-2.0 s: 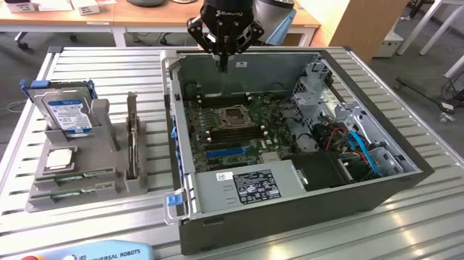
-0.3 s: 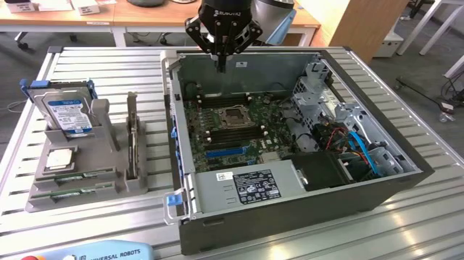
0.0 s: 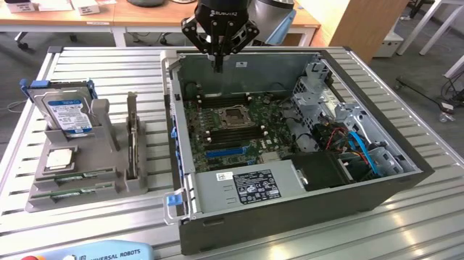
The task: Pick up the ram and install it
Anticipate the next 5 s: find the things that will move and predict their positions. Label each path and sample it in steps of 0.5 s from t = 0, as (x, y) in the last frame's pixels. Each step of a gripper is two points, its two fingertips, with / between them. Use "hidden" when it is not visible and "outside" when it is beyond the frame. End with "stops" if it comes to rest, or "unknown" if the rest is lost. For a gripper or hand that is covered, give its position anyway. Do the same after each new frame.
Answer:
gripper: (217, 69)/(217, 69) (210, 70)/(210, 70) (203, 70)/(203, 70) (196, 70)/(196, 70) (189, 71)/(188, 71) (179, 71)/(179, 71) (170, 72)/(169, 72) (159, 72)/(159, 72) (148, 73)/(148, 73) (137, 73)/(137, 73) (126, 74)/(126, 74)

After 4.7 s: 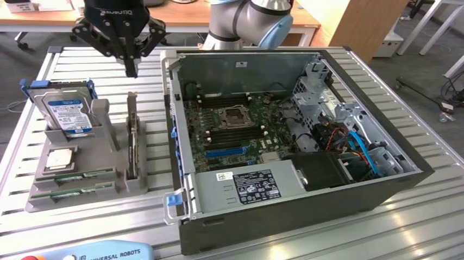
gripper: (133, 74)/(133, 74) (122, 74)/(122, 74) (111, 75)/(111, 75) (100, 75)/(100, 75) (90, 76)/(90, 76) (85, 76)/(84, 76) (84, 76)/(84, 76) (83, 77)/(83, 77) (79, 79)/(79, 79) (75, 81)/(75, 81) (73, 83)/(73, 83)

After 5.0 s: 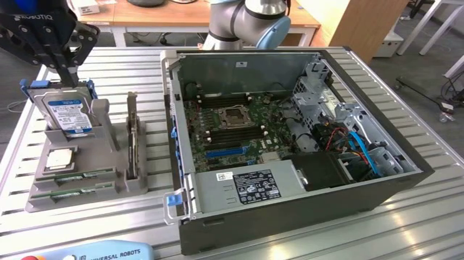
gripper: (73, 83)/(73, 83) (72, 83)/(72, 83) (72, 83)/(72, 83) (72, 83)/(72, 83) (72, 86)/(71, 86) (70, 89)/(70, 89) stops

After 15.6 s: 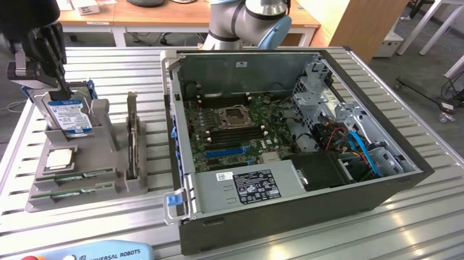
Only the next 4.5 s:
gripper: (63, 97)/(63, 97) (63, 97)/(63, 97) (63, 97)/(63, 97) (64, 94)/(62, 101) (65, 92)/(61, 103) (64, 94)/(60, 105) (62, 97)/(58, 109) (60, 100)/(55, 112) (60, 100)/(56, 112) (62, 104)/(58, 116)

